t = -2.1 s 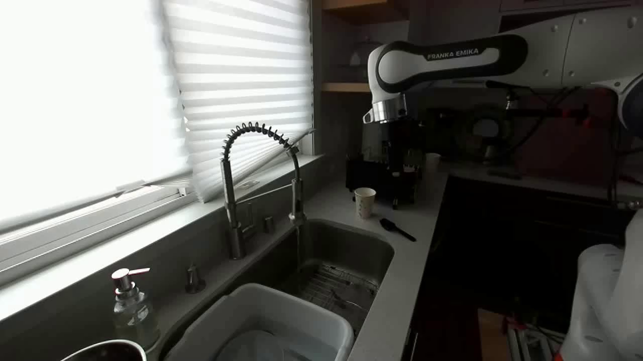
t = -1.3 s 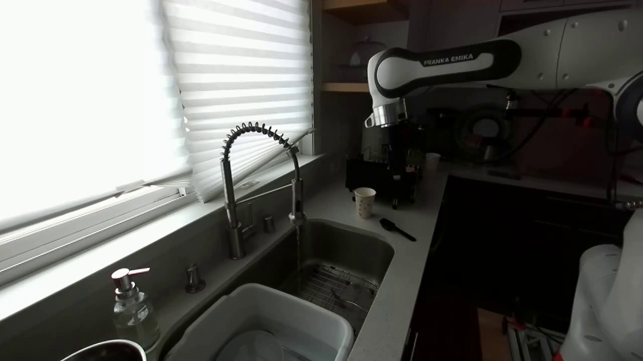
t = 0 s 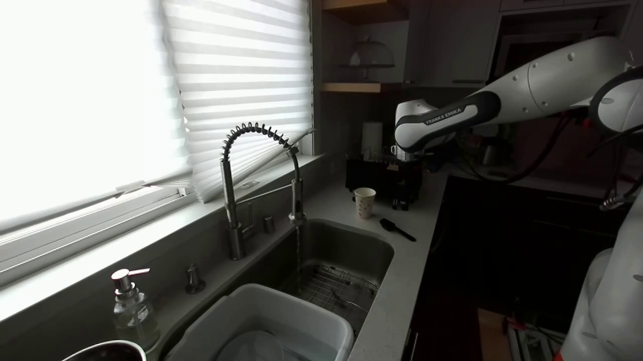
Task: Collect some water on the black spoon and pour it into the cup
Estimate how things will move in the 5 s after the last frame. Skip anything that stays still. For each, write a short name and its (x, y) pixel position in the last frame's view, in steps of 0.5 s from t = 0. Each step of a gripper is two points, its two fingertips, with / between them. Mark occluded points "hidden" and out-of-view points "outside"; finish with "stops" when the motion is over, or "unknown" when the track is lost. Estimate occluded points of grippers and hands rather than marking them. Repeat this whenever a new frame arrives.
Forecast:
black spoon: (396, 229) (396, 229) (396, 229) (396, 229) (396, 229) (396, 229) (396, 229) (396, 229) (396, 229) (391, 228) (378, 225)
gripper: (415, 200)/(406, 210) (413, 202)/(403, 213) (411, 207)/(401, 218) (412, 217)/(400, 227) (417, 222)/(405, 231) (416, 223)/(404, 232) (411, 226)/(402, 234) (411, 224)/(399, 233) (404, 231)/(398, 236) (399, 232)/(396, 234) (385, 230)/(382, 232)

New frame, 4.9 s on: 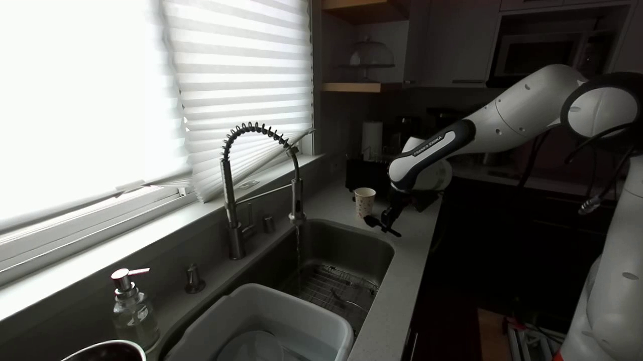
black spoon: (380, 225) (366, 228) (365, 229) (348, 244) (333, 256) (325, 260) (321, 261) (317, 262) (317, 263) (317, 264) (329, 257)
gripper: (387, 229)/(385, 232) (372, 232)/(370, 235) (372, 232)/(370, 235) (356, 246)/(354, 250) (340, 260)/(337, 264) (330, 263)/(328, 268) (328, 264)/(325, 269) (325, 264)/(322, 268) (325, 266)/(321, 270) (325, 266)/(322, 270) (335, 267)/(332, 271)

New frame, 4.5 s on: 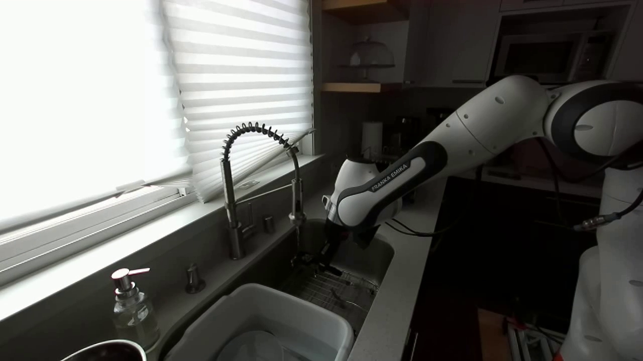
black spoon: (316, 264) (330, 256) (343, 247) (354, 229) (357, 224) (361, 216) (365, 205) (369, 193) (371, 186) stops
gripper: (325, 266)/(322, 270) (336, 267)/(333, 271) (351, 250)/(349, 254) (363, 229)/(361, 232) (364, 229)/(361, 233) (372, 218)/(368, 220) (381, 205)/(377, 208) (384, 197)/(380, 199) (381, 193)/(377, 195) stops

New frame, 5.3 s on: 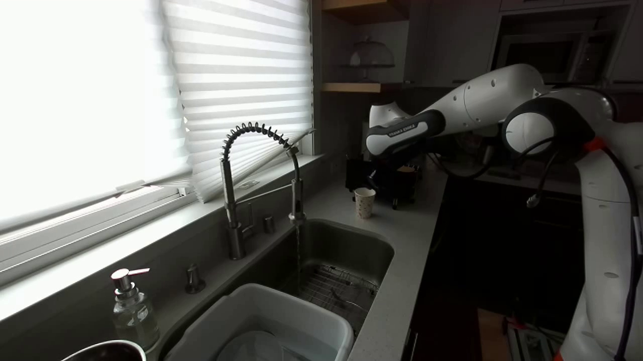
gripper: (383, 189)/(380, 191) (385, 186)/(381, 189) (385, 182)/(382, 186) (386, 180)/(383, 184) (384, 179)/(381, 183) (381, 179)/(379, 183) stops

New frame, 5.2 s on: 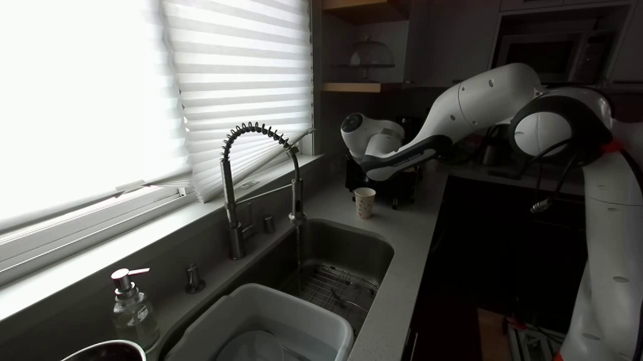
black spoon: (377, 182) (377, 182) (378, 182) (378, 182) (379, 182) (380, 183) (379, 184) (384, 192) (392, 204) (396, 216) (400, 224)
gripper: (377, 176)/(376, 181) (377, 175)/(376, 180) (378, 174)/(377, 179) (379, 171)/(378, 177) (381, 172)/(380, 178) (383, 178)/(381, 182) (386, 184)/(382, 188) (392, 196)/(387, 198) (398, 210)/(393, 211) (401, 224)/(395, 225) (406, 231)/(400, 232)

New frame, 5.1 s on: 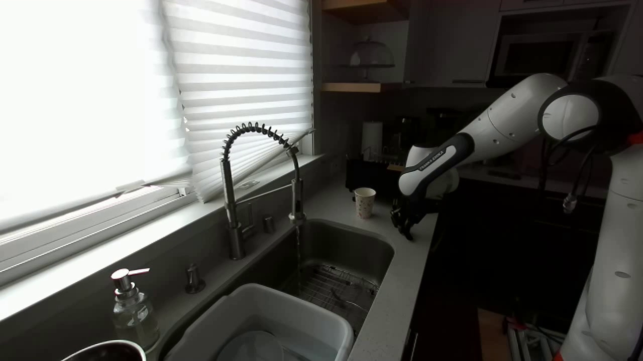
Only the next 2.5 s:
gripper: (407, 232)/(401, 232) (409, 232)/(400, 233) (415, 219)/(395, 221) (422, 188)/(402, 192) (423, 164)/(403, 169) (422, 158)/(402, 163)

